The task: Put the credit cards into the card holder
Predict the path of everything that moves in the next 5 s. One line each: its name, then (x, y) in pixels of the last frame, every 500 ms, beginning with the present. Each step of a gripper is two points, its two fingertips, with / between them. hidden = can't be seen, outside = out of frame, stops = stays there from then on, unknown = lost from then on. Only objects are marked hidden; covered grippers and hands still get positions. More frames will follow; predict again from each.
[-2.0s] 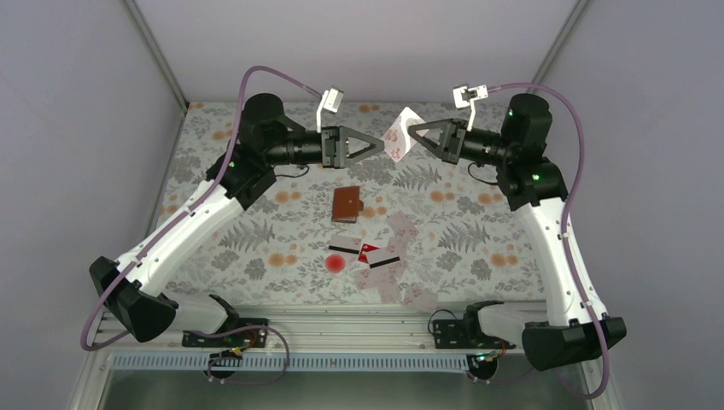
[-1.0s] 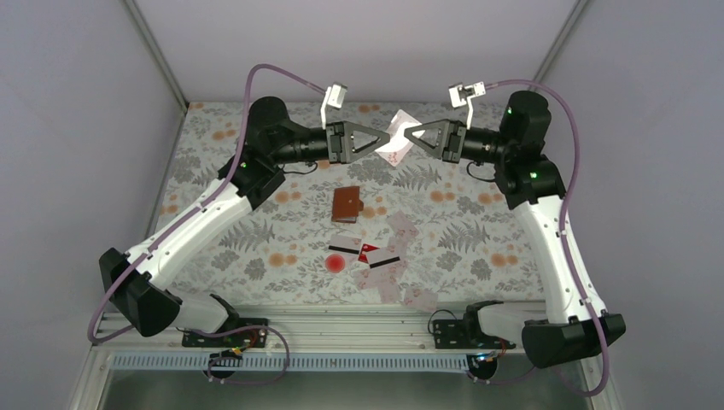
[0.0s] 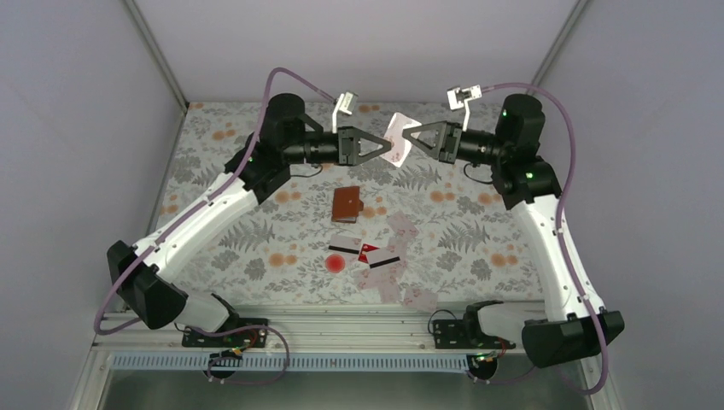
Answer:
pale pink patterned credit card: (399, 139) (396, 175) (390, 178) (396, 147) (401, 111) (403, 104) (410, 105) (421, 138) (425, 154) (425, 156) (420, 161)
pale credit card with black stripe: hidden (395, 183) (387, 219) stops
robot's left gripper: (389, 146)/(390, 146) (387, 180)/(387, 180) (382, 185)/(382, 185) (387, 152)/(387, 152) (390, 117)/(390, 117) (393, 111)/(393, 111) (382, 114)/(400, 113) (351, 174)/(385, 185) (339, 188)/(369, 202) (333, 194)/(361, 208) (334, 193)/(351, 199)
robot's right gripper: (403, 134)/(404, 133) (398, 173)/(399, 174) (396, 182)/(414, 188) (400, 157)/(408, 161) (411, 113)/(412, 114) (412, 104)/(412, 104) (416, 100)/(416, 101) (431, 134)/(431, 135) (432, 143)/(433, 144) stops

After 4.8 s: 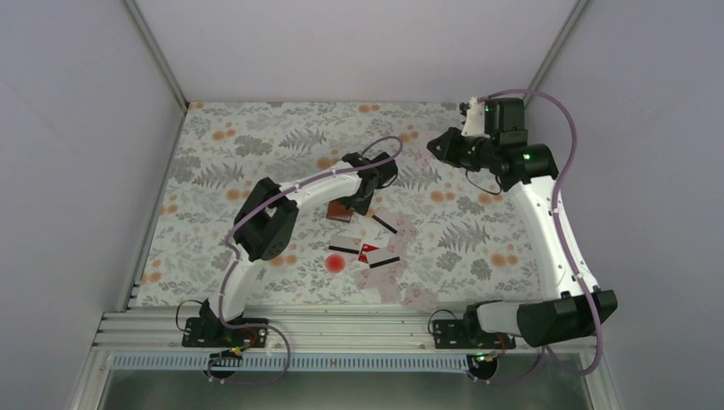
pale pink patterned credit card: (423, 157) (414, 170) (407, 179) (406, 180) (405, 180) (399, 178) (392, 176) (380, 180) (365, 196) (352, 201) (351, 203)
brown leather card holder: (342, 204) (340, 204) (339, 204) (335, 202) (327, 198) (324, 191) (321, 183) (327, 183) (336, 197) (336, 203) (332, 204)
robot's left gripper: (334, 196)/(355, 205) (324, 185)/(340, 190) (328, 189)/(358, 202) (325, 195)/(350, 208) (328, 191)/(340, 197) (322, 184)/(327, 186) (310, 177)/(310, 177) (328, 162)/(328, 162) (332, 193)/(332, 193) (321, 196)/(321, 196) (312, 201)/(313, 201)
robot's right gripper: (430, 145)/(431, 145) (421, 155)/(421, 155) (414, 171)/(415, 171) (414, 171)/(415, 172) (413, 170)/(414, 170) (409, 170)/(410, 171) (405, 169)/(406, 169) (381, 175)/(382, 175) (367, 190)/(368, 191) (353, 197)/(353, 197) (357, 198)/(358, 198)

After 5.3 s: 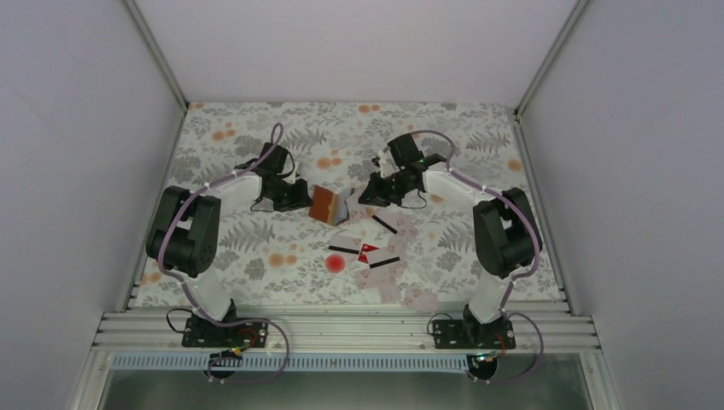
pale pink patterned credit card: (355, 208) (358, 217) (355, 218) (350, 207) (354, 215) (355, 214) (350, 209) (338, 202) (327, 207) (319, 211) (317, 213)
brown leather card holder: (330, 206) (334, 206) (336, 206) (339, 204) (348, 198) (351, 198) (345, 200) (331, 202) (320, 206) (312, 209) (310, 210)
robot's left gripper: (311, 203)/(311, 203) (315, 198)/(315, 198) (319, 205)/(319, 205) (318, 220)/(319, 220) (323, 196)/(328, 195) (345, 172)/(354, 170) (352, 161)/(360, 159) (338, 165)/(346, 163) (286, 187)/(293, 185) (286, 220)/(288, 220) (294, 218)/(295, 218)
robot's right gripper: (360, 201)/(360, 202) (361, 215)/(362, 216) (359, 213)/(360, 214) (350, 198)/(351, 199) (353, 209)/(354, 209) (352, 207)/(353, 207) (350, 199)/(351, 199) (337, 192)/(338, 193) (321, 204)/(322, 204) (318, 201)/(319, 201) (311, 205)/(312, 205)

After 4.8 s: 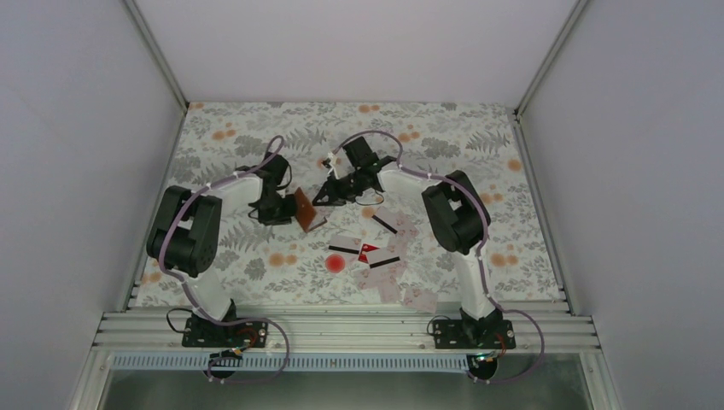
robot's left gripper: (289, 222)/(290, 222) (308, 209)/(309, 208) (310, 212)/(312, 212) (299, 180)/(303, 179) (313, 195)/(317, 193) (304, 210)/(309, 209) (306, 206)/(310, 204) (311, 209)/(313, 206) (312, 204)/(314, 202) stops

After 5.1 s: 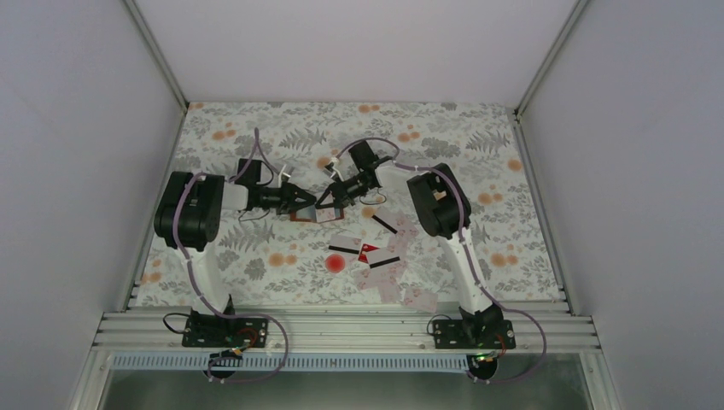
pale pink patterned credit card: (326, 212) (322, 214) (321, 213) (318, 209) (312, 204) (307, 201) (306, 198) (308, 199) (312, 202) stops
robot's left gripper: (315, 201)/(316, 199) (315, 203)/(317, 200) (317, 200)/(317, 200) (314, 198)/(314, 198) (306, 191)/(306, 191) (301, 190)/(301, 189) (299, 186)/(300, 186) (304, 187)/(304, 187) (305, 191)/(305, 191) stops
robot's right gripper: (316, 208)/(316, 208) (314, 210)/(315, 211) (313, 212)/(314, 212) (316, 215)/(321, 218) (324, 217)/(329, 220) (327, 222)/(332, 225) stops

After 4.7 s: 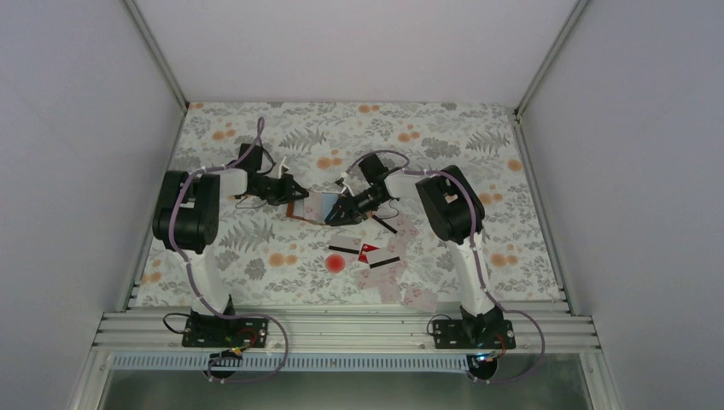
robot's right gripper: (327, 222)/(331, 224) (327, 222)/(331, 224) (327, 222)/(331, 224) (327, 222)/(331, 224) (327, 222)/(331, 224) (326, 218)/(331, 220) (324, 200)/(332, 202) (336, 194)/(350, 197) (333, 206)/(347, 210) (329, 205)/(341, 209) (329, 205)/(341, 209)

